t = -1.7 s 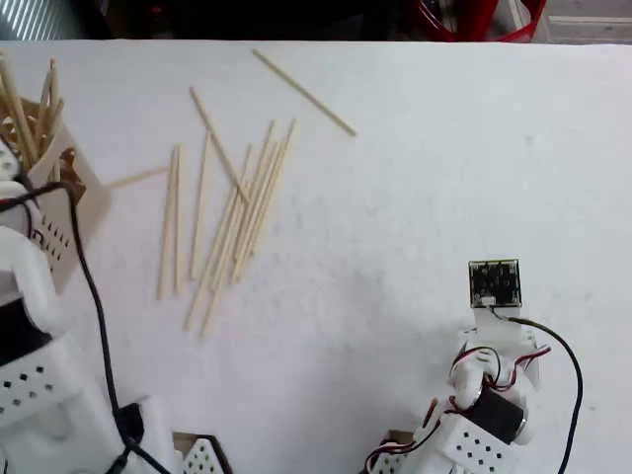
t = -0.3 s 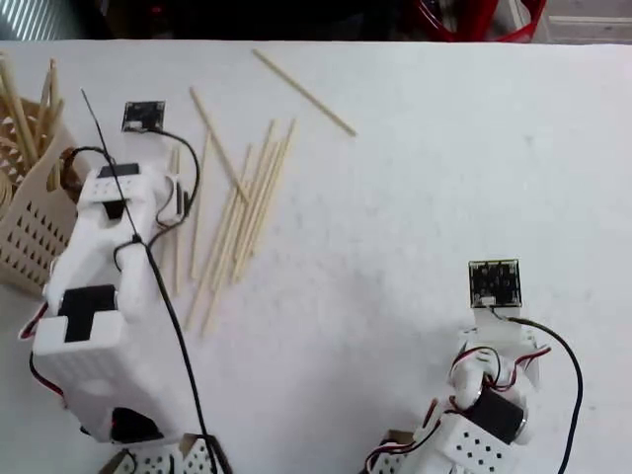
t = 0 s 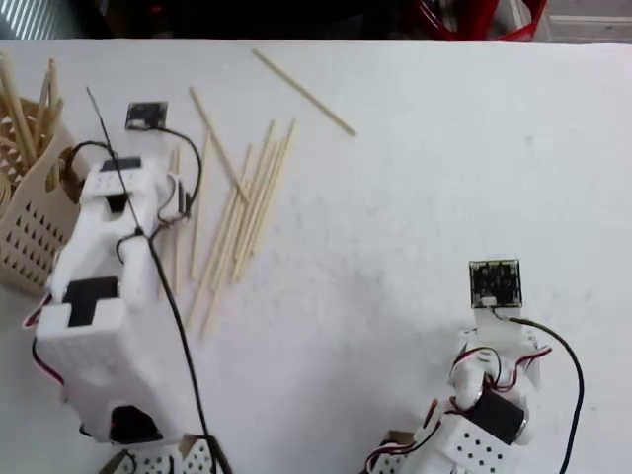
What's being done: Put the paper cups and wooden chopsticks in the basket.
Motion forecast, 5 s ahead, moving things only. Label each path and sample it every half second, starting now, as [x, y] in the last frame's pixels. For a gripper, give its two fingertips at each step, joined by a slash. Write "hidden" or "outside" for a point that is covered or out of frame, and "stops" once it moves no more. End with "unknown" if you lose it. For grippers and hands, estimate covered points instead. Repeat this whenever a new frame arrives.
wooden chopstick: [168, 224] [168, 223] [176, 187] [110, 103] hidden hidden hidden hidden hidden [17, 165] [17, 165]
wooden chopstick: [179, 219] [172, 219] [179, 184] [118, 98] hidden [22, 128] [23, 130] hidden hidden [26, 133] [26, 133]
left gripper: [158, 218]/[188, 215] [163, 214]/[178, 215] [171, 189]/[183, 190] [104, 128]/[122, 128] [17, 75]/[28, 72] [2, 77]/[11, 74] [1, 79]/[13, 74] [0, 84]/[18, 75] [0, 89]/[25, 79] outside outside

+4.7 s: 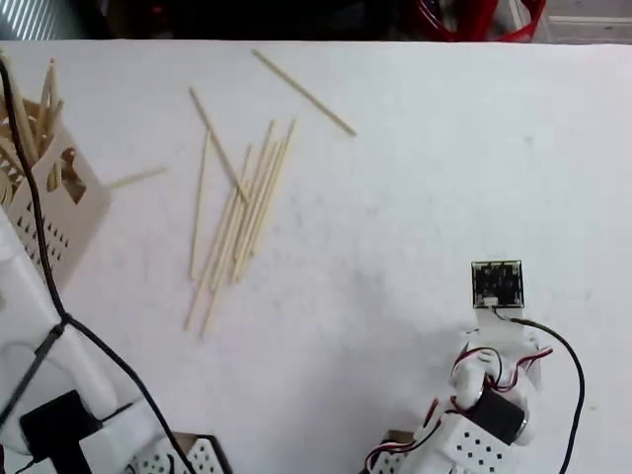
wooden chopstick: [219, 145] [219, 145] [219, 145] [219, 145] [219, 145] [219, 145] [219, 145] hidden hidden [184, 164] [209, 164]
left gripper: outside outside outside [198, 172]/[227, 166] [202, 168]/[230, 164] [207, 165]/[232, 162] [208, 162]/[231, 160] [205, 159]/[222, 158] [178, 171]/[192, 173] [173, 186]/[186, 190] [192, 191]/[210, 195]

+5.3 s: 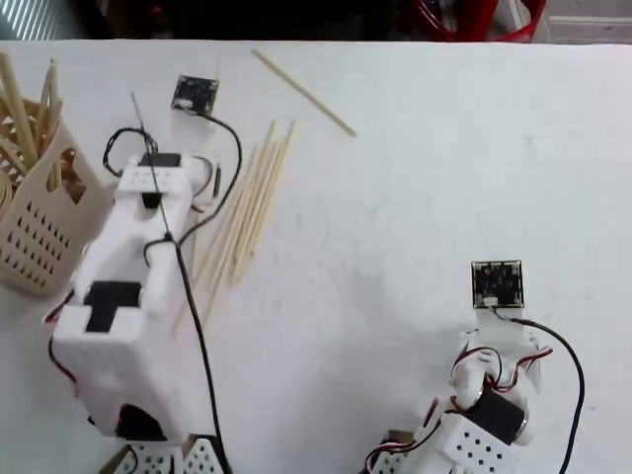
wooden chopstick: [204, 148] [203, 156] [201, 163] [198, 167] [194, 168] [189, 167] [189, 178] [185, 193] [184, 197] [184, 198] [188, 203]
wooden chopstick: [199, 207] [197, 209] [196, 211] [193, 214] [188, 218] [179, 221] [175, 229] [177, 240] [178, 242] [177, 247] [177, 248]
left gripper: [188, 183]/[213, 188] [187, 192]/[210, 196] [186, 201]/[207, 205] [184, 207]/[202, 210] [182, 211]/[195, 214] [175, 211]/[187, 214] [164, 232]/[179, 236] [167, 227]/[182, 231] [167, 216]/[184, 221] [172, 216]/[188, 221] [168, 223]/[182, 228]

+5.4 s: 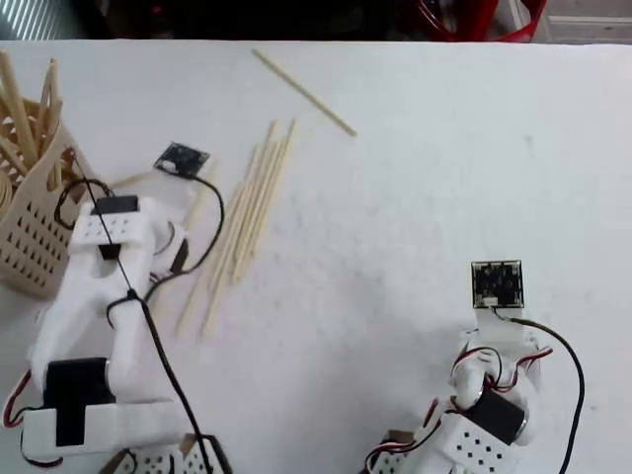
wooden chopstick: [185, 226] [181, 240] [184, 246] [187, 246] [184, 246] [179, 246] [175, 239] [157, 197] hidden hidden hidden
wooden chopstick: [177, 248] [184, 249] [188, 249] [189, 249] [186, 249] [181, 249] [178, 241] [160, 197] hidden hidden hidden
left gripper: [160, 253]/[176, 259] [159, 239]/[182, 248] [172, 232]/[198, 242] [181, 227]/[206, 237] [175, 220]/[200, 230] [176, 224]/[193, 231] [176, 222]/[188, 227] [154, 185]/[168, 191] outside outside outside

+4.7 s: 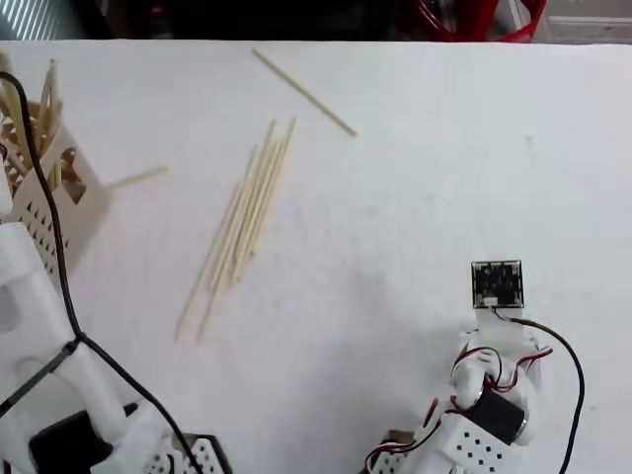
wooden chopstick: [207, 261] [207, 261] [207, 261] [207, 261] [207, 261] [207, 261] [207, 261] [207, 261] [207, 258] [204, 245] hidden
wooden chopstick: [234, 217] [234, 217] [234, 217] [234, 217] [234, 217] [234, 217] [234, 217] [233, 217] [231, 215] [223, 201] hidden
left gripper: outside outside outside [0, 77]/[12, 71] [0, 87]/[19, 80] [172, 172]/[200, 181] [199, 201]/[225, 211] [212, 213]/[235, 222] [216, 211]/[235, 218] [214, 200]/[229, 205] outside

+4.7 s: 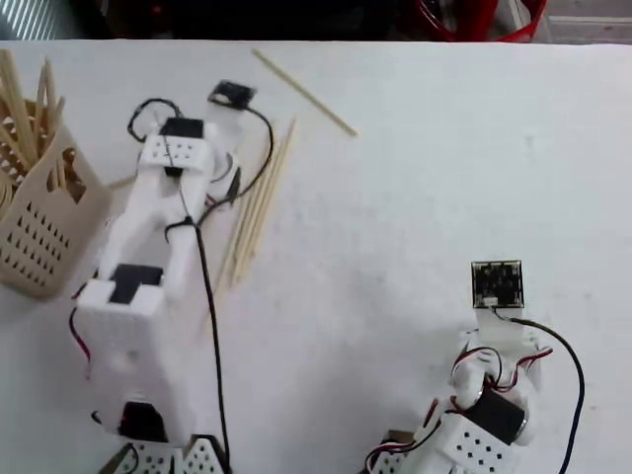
wooden chopstick: [202, 240] hidden hidden hidden [18, 123] hidden hidden hidden [20, 130] stops
wooden chopstick: [220, 196] hidden hidden hidden [96, 67] [186, 123] stops
left gripper: [213, 196]/[226, 199] outside outside outside [0, 61]/[6, 53] [0, 61]/[17, 52] [0, 71]/[22, 62] [138, 161]/[159, 162] [222, 215]/[244, 222] [225, 214]/[250, 222] [228, 213]/[252, 221]

